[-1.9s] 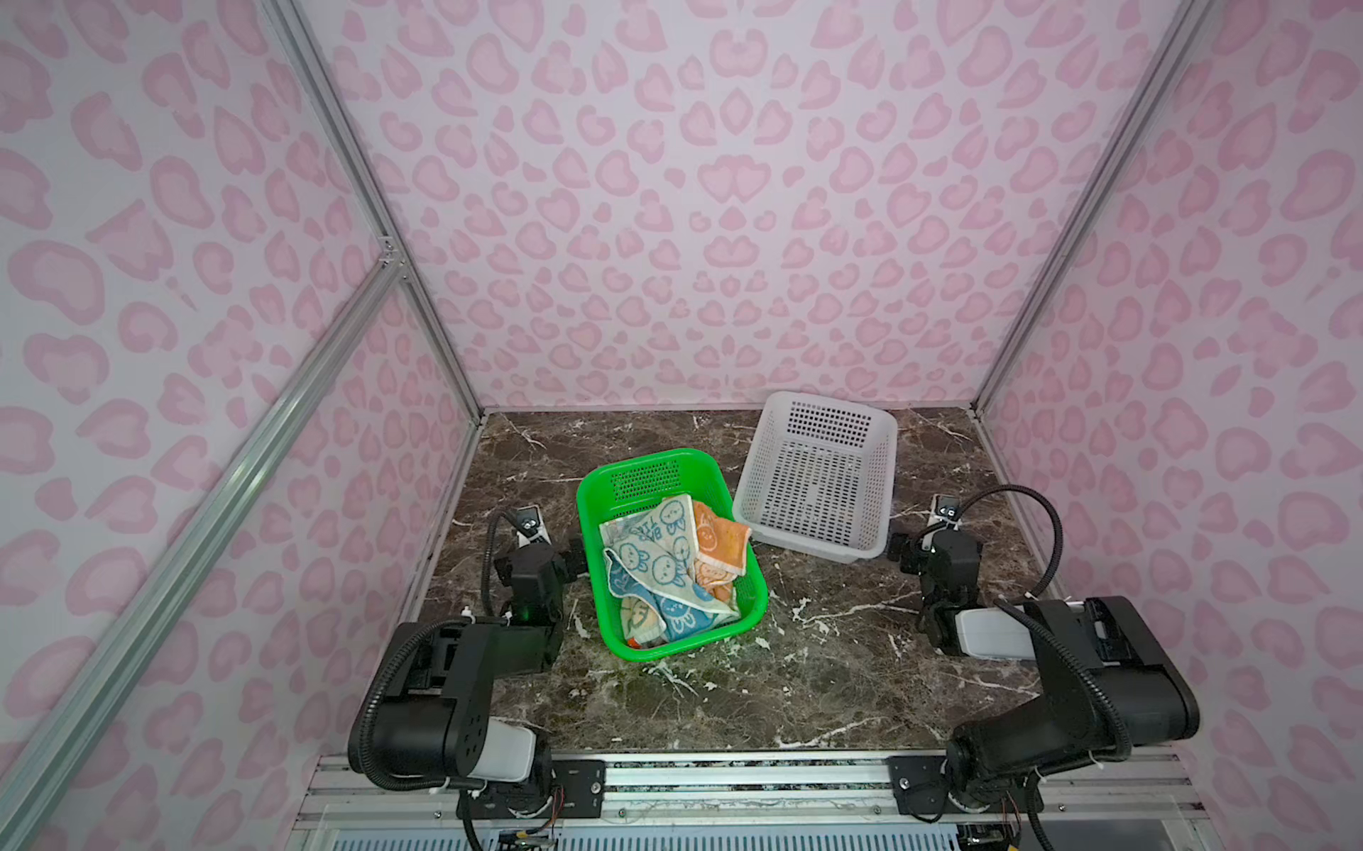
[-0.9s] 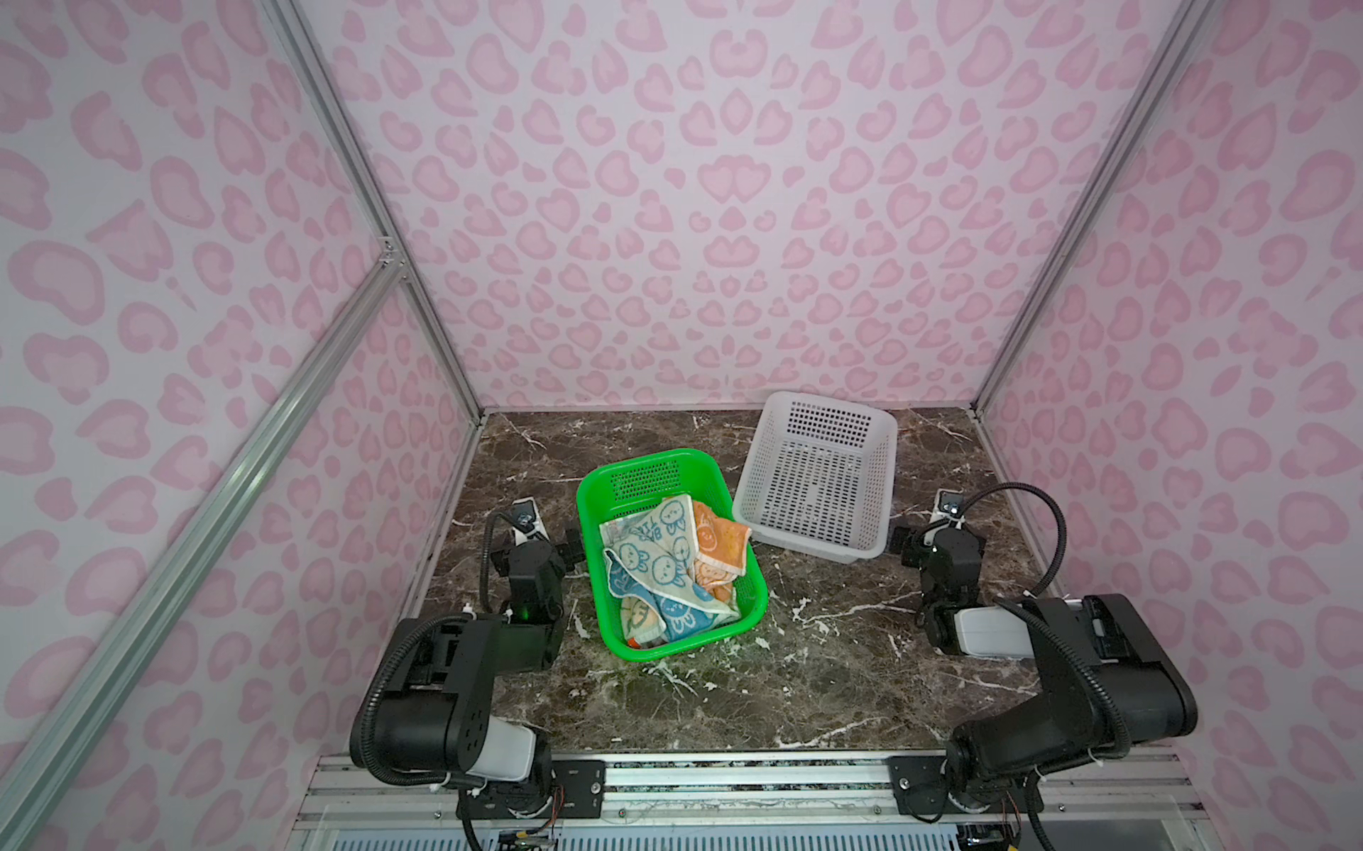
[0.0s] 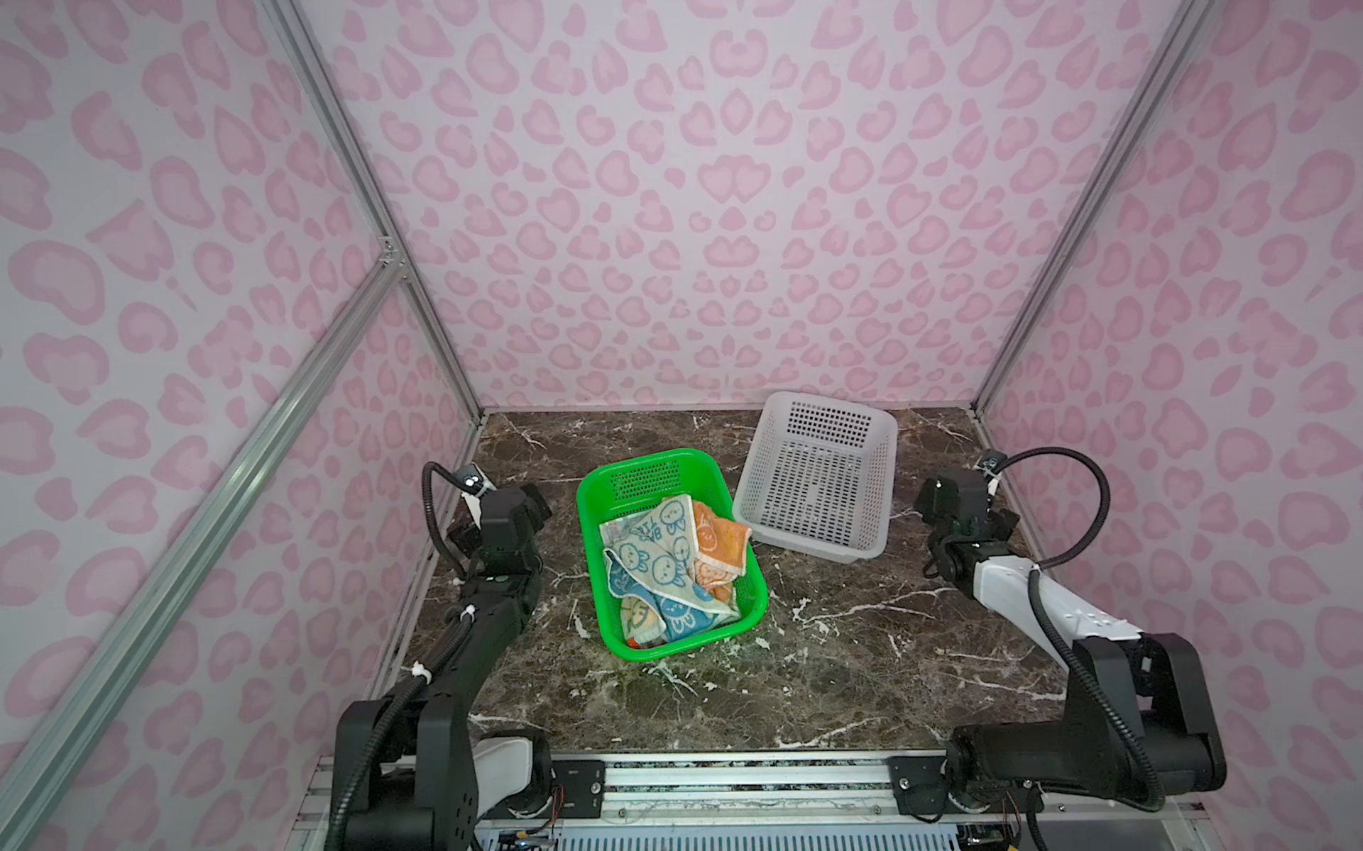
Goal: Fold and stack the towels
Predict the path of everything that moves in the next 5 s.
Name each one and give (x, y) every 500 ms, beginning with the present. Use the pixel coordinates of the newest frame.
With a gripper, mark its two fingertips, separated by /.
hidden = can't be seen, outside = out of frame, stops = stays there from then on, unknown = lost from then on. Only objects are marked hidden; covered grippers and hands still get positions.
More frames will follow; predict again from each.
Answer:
green plastic basket: (671, 553) (671, 553) (671, 553) (671, 553) (671, 553) (720, 536) (788, 528) (788, 528) (788, 528) (804, 536) (811, 543)
white plastic basket: (818, 474) (818, 474) (818, 474) (818, 474) (834, 466) (892, 474) (901, 472) (743, 430) (636, 447) (633, 469) (641, 480)
blue and cream bunny towel: (660, 568) (660, 568) (660, 568) (660, 568) (660, 568) (711, 551) (777, 543) (777, 543) (777, 543) (793, 551) (801, 558)
orange patterned towel: (705, 562) (705, 562) (705, 562) (705, 562) (705, 562) (754, 540) (820, 536) (820, 536) (820, 536) (838, 550) (849, 561)
robot's left gripper: (467, 514)/(519, 485) (500, 554)/(545, 515) (546, 593)/(586, 556) (566, 593)/(603, 557) (590, 582)/(629, 551) (655, 560)/(699, 538) (708, 541)/(754, 523) (600, 525)/(634, 490) (531, 579)/(545, 530) (522, 595)/(531, 545) (520, 590)/(532, 540)
robot's right gripper: (943, 486)/(999, 512) (910, 492)/(960, 519) (795, 474)/(843, 487) (738, 458)/(776, 465) (754, 471)/(765, 472) (826, 461)/(831, 461) (872, 434)/(877, 435) (739, 415)/(744, 413) (600, 467)/(604, 463) (585, 488)/(589, 485) (582, 522)/(608, 503)

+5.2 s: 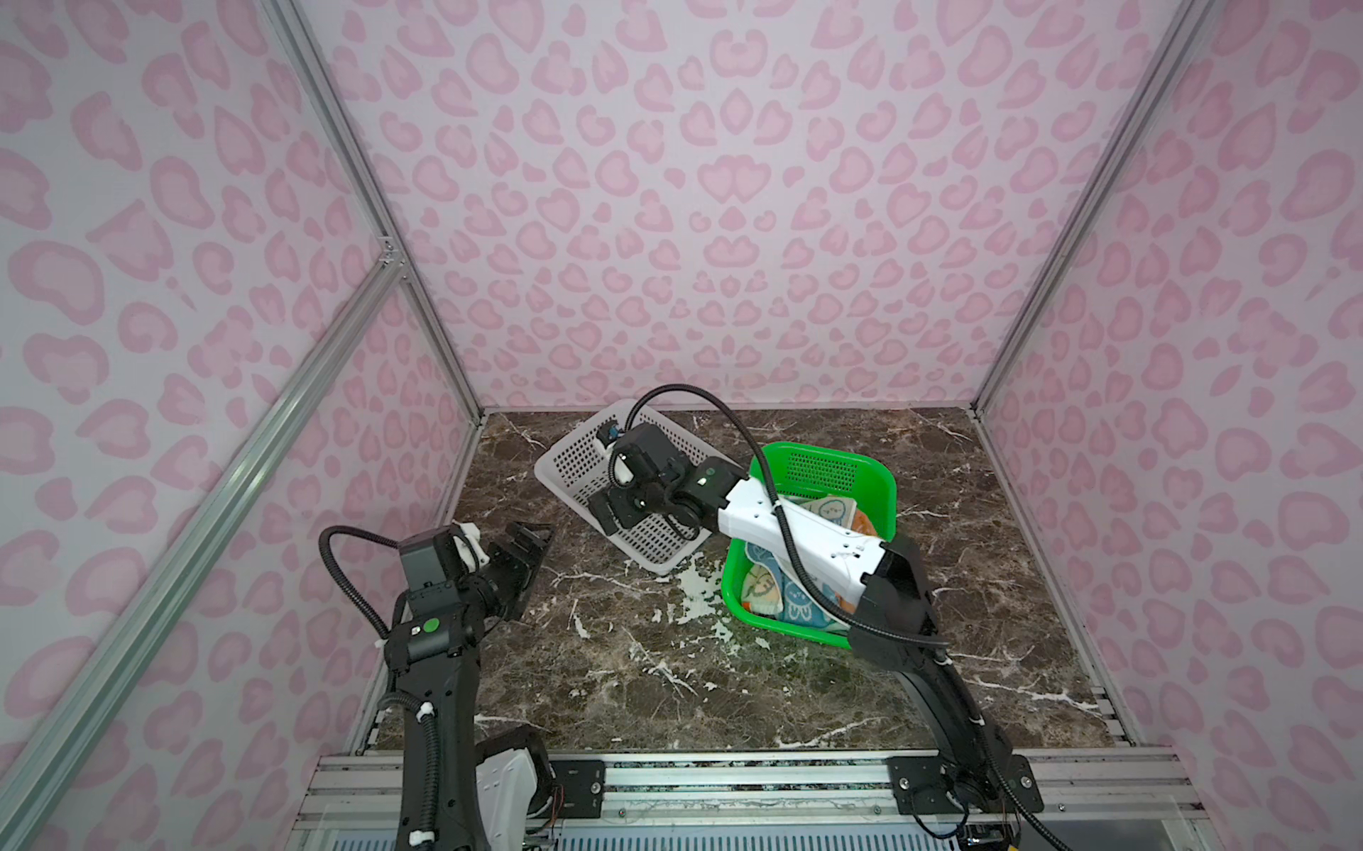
green plastic basket: (811, 545) (811, 545) (811, 545) (828, 555) (833, 557) (833, 557) (840, 549) (858, 530) (876, 510) (929, 491) (929, 491)
white plastic basket: (641, 483) (641, 483) (641, 483) (651, 495) (593, 477) (548, 454) stops
blue and cream bunny towel: (801, 560) (801, 560) (801, 560) (816, 570) (820, 572) (820, 572) (828, 564) (850, 545) (871, 525) (920, 506) (916, 506)
orange patterned towel: (850, 564) (850, 564) (850, 564) (867, 576) (871, 579) (871, 579) (877, 568) (891, 540) (906, 513) (956, 494) (950, 508)
robot's left gripper: (537, 575)/(554, 529) (571, 558)/(604, 519) (598, 537)/(624, 514) (611, 532)/(614, 528) (553, 531)/(555, 526) (537, 500)/(537, 488) (533, 512)/(537, 482) (549, 491)/(567, 456) (616, 496)/(660, 471) (672, 505)/(724, 493) (721, 505)/(772, 499)
robot's right gripper: (590, 507)/(636, 479) (769, 487)/(823, 482) (818, 498)/(872, 501) (826, 502)/(878, 506) (807, 506)/(857, 507) (793, 507)/(843, 506) (775, 510)/(825, 511) (753, 515)/(792, 514) (791, 511)/(796, 510) (849, 484)/(854, 483) (888, 480)/(943, 489)

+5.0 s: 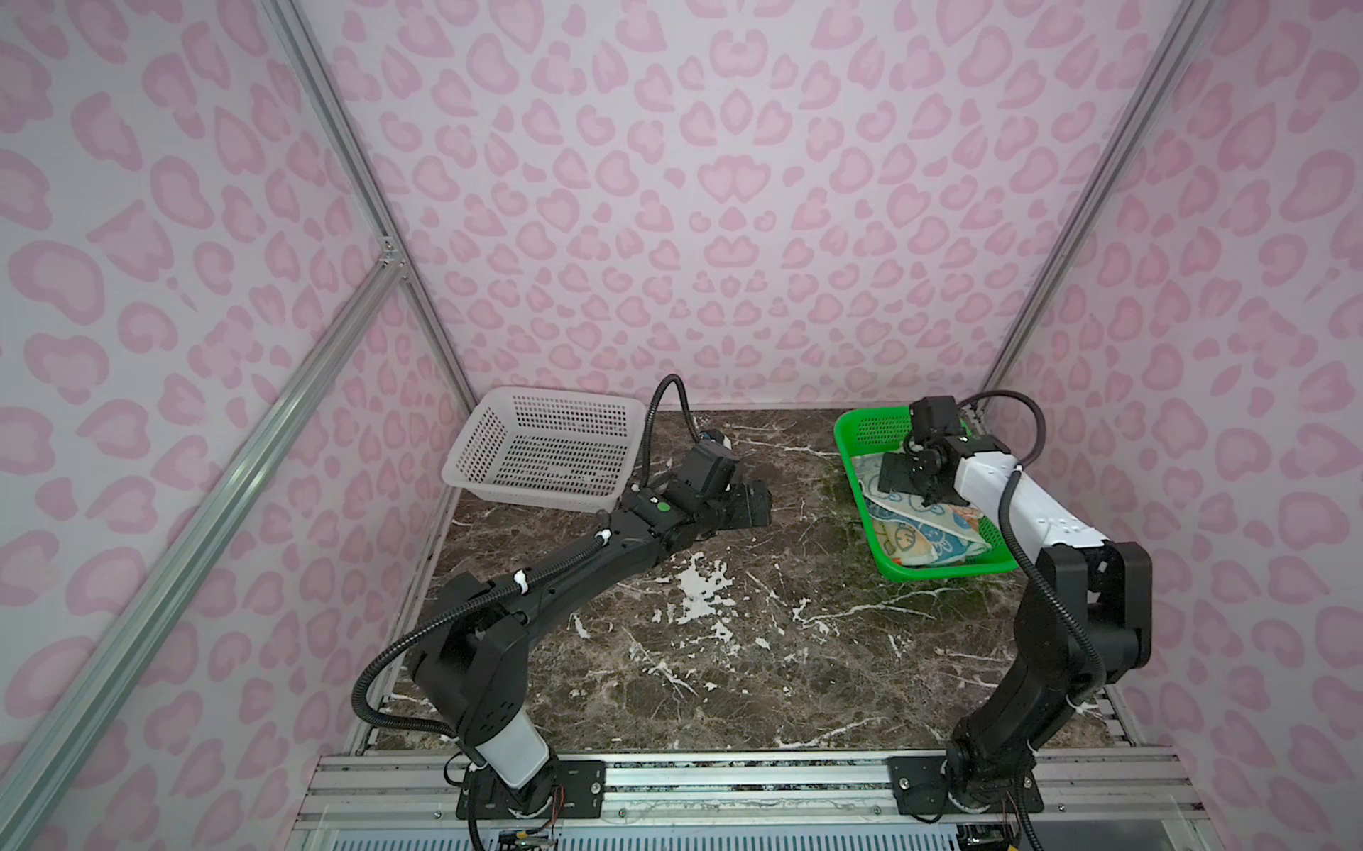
blue and cream bunny towel: (916, 506) (915, 506) (909, 505) (909, 505) (905, 500) (897, 494) (792, 497) (726, 543) (720, 550) (721, 537) (722, 525)
robot's left gripper: (721, 505)/(772, 499) (756, 509)/(809, 510) (737, 514)/(791, 515) (722, 524)/(776, 525) (717, 519)/(771, 520) (678, 510)/(735, 506) (640, 511)/(698, 502) (635, 539)/(691, 530) (647, 575)/(700, 564) (657, 594)/(709, 582) (669, 595)/(720, 583)
robot's right gripper: (888, 480)/(943, 489) (928, 511)/(930, 512) (921, 490)/(926, 491) (914, 512)/(920, 513) (917, 483)/(920, 484) (893, 428)/(895, 429) (799, 379)/(801, 379) (792, 513)/(829, 510) (766, 553)/(816, 551) (756, 556)/(781, 556) (768, 491)/(790, 488)

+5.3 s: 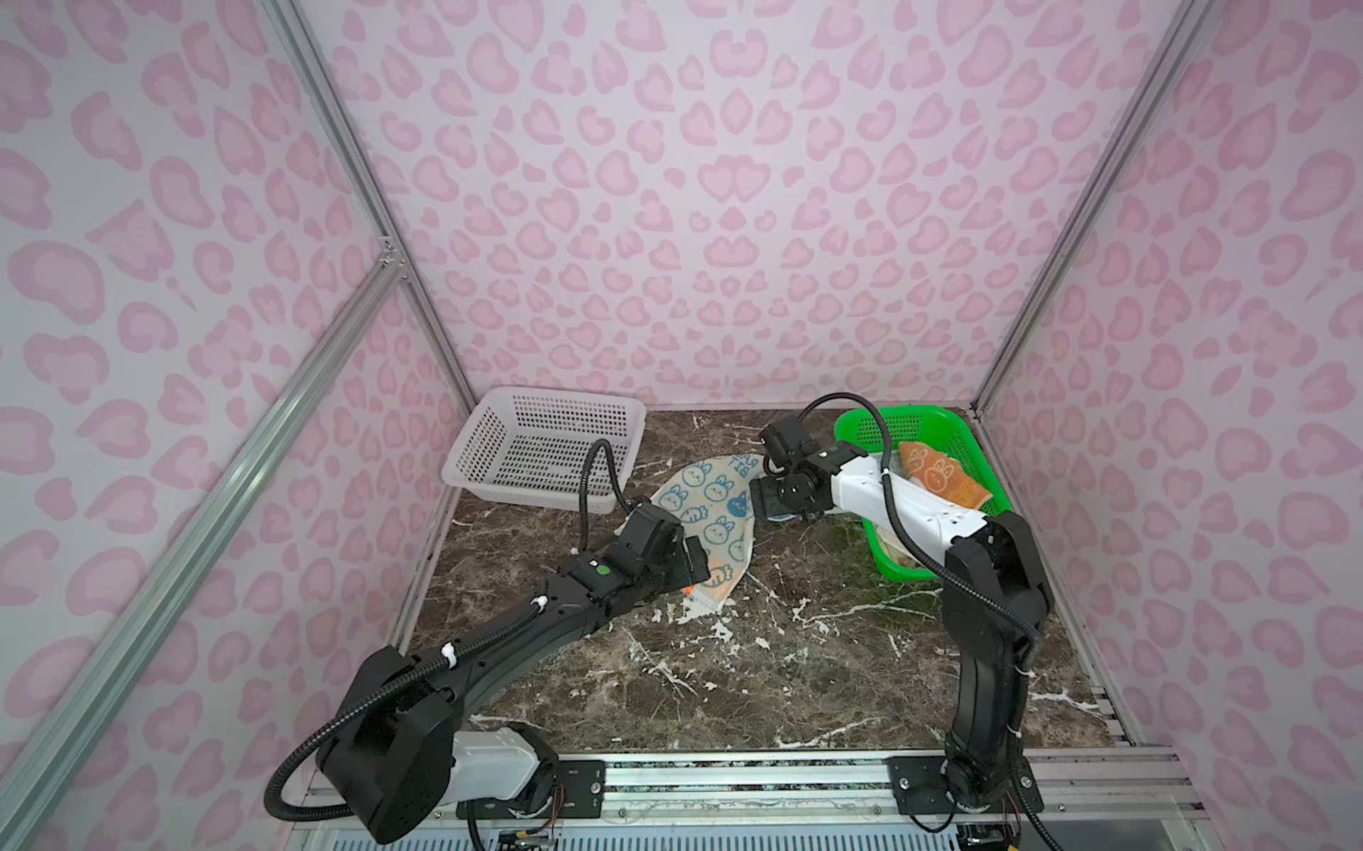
blue and cream bunny towel: (722, 517) (726, 516) (730, 515) (741, 521) (750, 525) stops
robot's left gripper: (656, 574)/(706, 558) (629, 576)/(677, 555) (622, 581)/(669, 559) (634, 596)/(683, 578) (642, 596)/(693, 581) (659, 579)/(696, 572) (666, 580)/(690, 577) (672, 581)/(684, 580) (688, 593)/(701, 592) (681, 607)/(697, 606) (667, 601)/(684, 600)
robot's right gripper: (758, 505)/(803, 499) (714, 592)/(748, 580) (725, 595)/(736, 591) (804, 588)/(825, 582) (797, 605)/(818, 600) stops

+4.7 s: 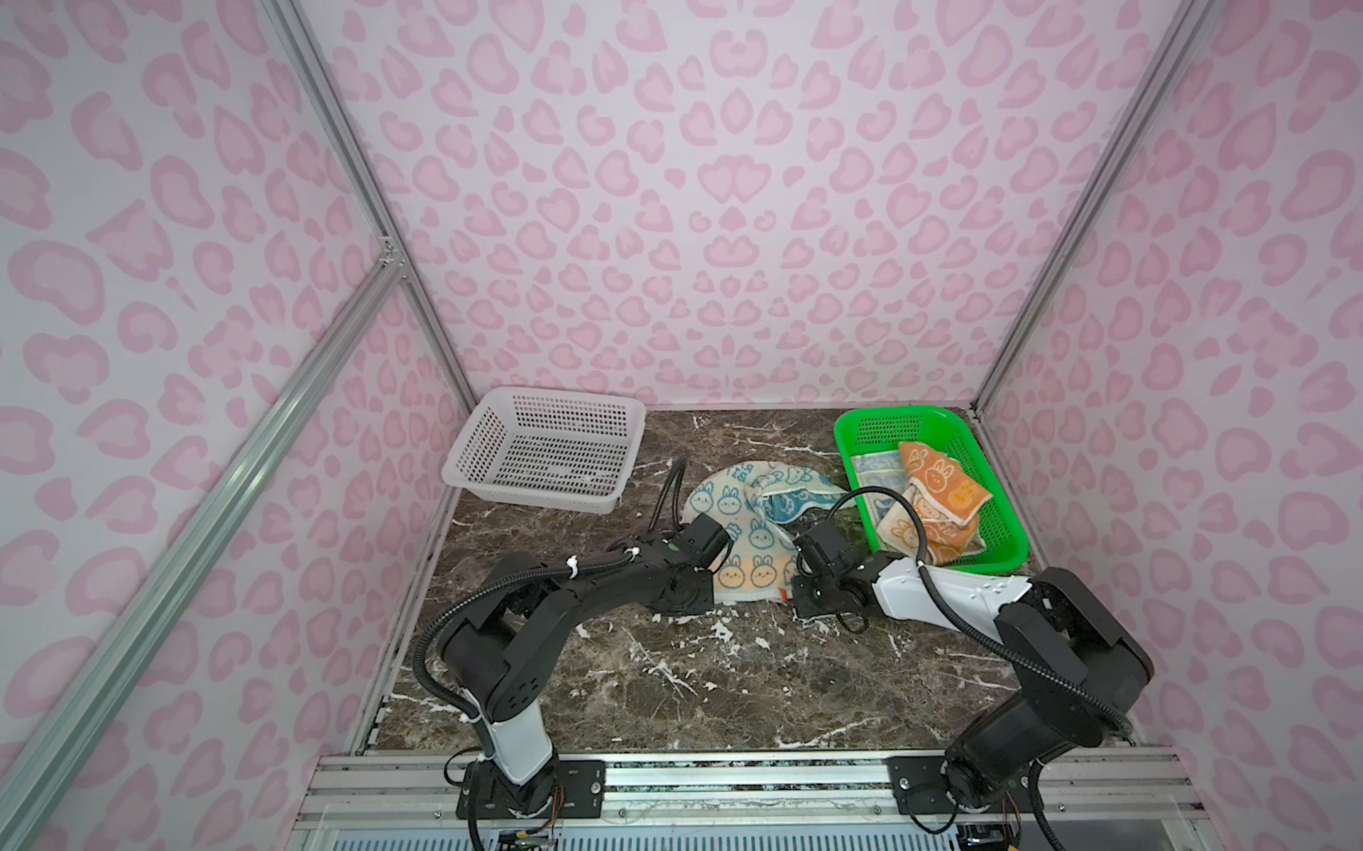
blue and cream bunny towel: (752, 528) (752, 528) (752, 528) (752, 528) (752, 530) (752, 532) (752, 532) (752, 532) (753, 525) (756, 508) (760, 491)
robot's left gripper: (679, 604)/(695, 603) (667, 601)/(684, 600) (671, 600)/(686, 599) (682, 591)/(695, 589) (683, 588)/(696, 587) (674, 588)/(691, 586) (677, 595)/(694, 593) (687, 593)/(689, 593) (701, 581)/(703, 581) (689, 439)/(691, 438) (660, 400)/(662, 399)
robot's right gripper: (805, 599)/(807, 599) (806, 601)/(808, 601) (806, 601)/(808, 601) (807, 603)/(808, 602) (807, 604)/(809, 604) (810, 607)/(811, 607) (811, 608)/(812, 607) (811, 608)/(812, 607) (805, 581)/(807, 581) (825, 441)/(826, 440) (875, 419)/(876, 418)

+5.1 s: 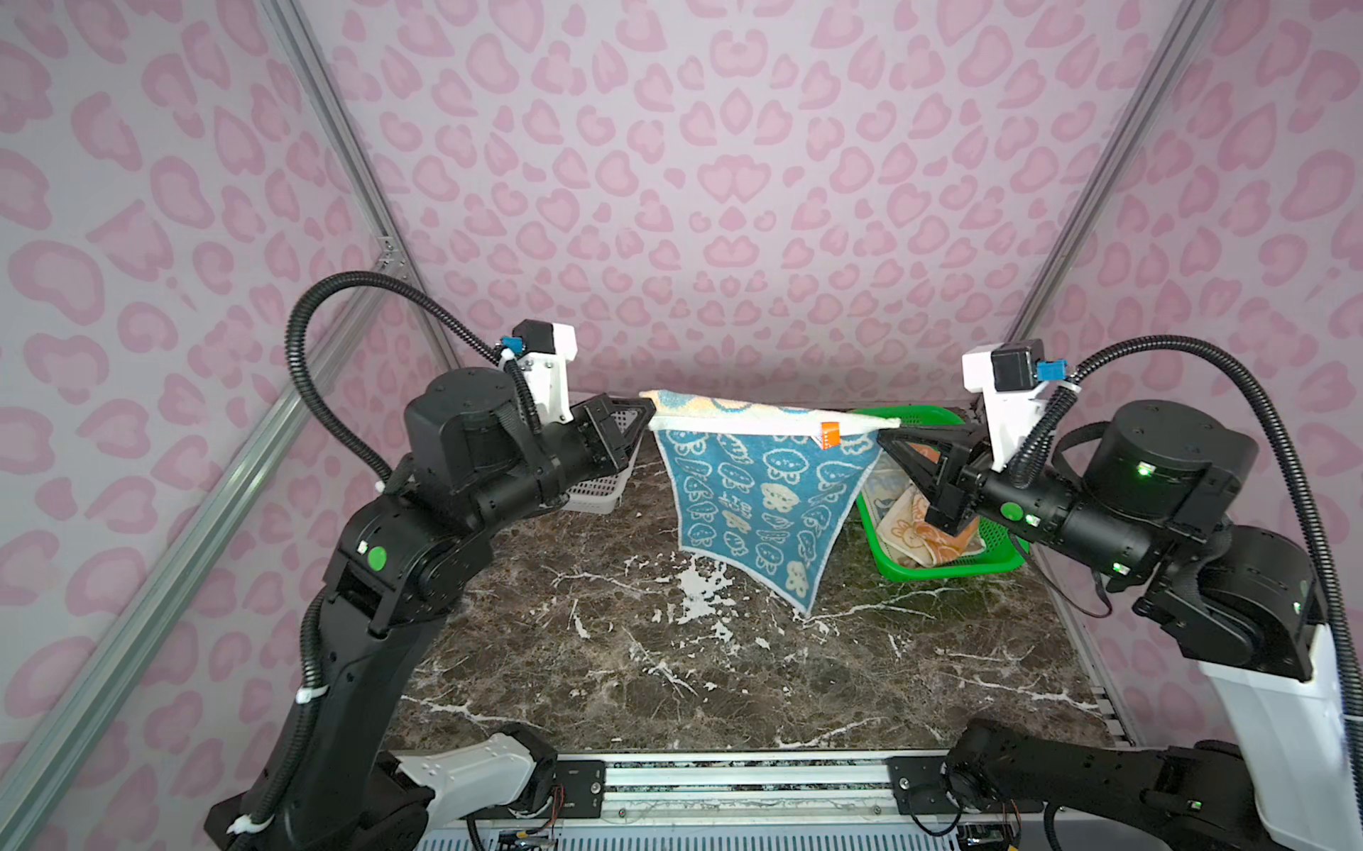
blue and cream bunny towel: (760, 487) (748, 532) (740, 567) (737, 587) (737, 589) (737, 572) stops
robot's left gripper: (652, 404)/(654, 404) (660, 415)/(661, 414) (672, 463)/(673, 462) (667, 551)/(669, 550) (665, 599)/(667, 599) (668, 571)/(670, 570) (669, 601)/(671, 601) (672, 595)/(674, 594) (668, 573)/(670, 573) (666, 611)/(668, 610) (661, 615)/(670, 612)
robot's right gripper: (880, 430)/(881, 430) (844, 416)/(845, 416) (808, 455)/(809, 455) (804, 558)/(805, 558) (802, 610)/(804, 611) (795, 567)/(796, 567) (808, 608)/(810, 608) (800, 602)/(802, 602) (804, 580)/(805, 580) (805, 622)/(807, 622) (803, 623)/(805, 623)

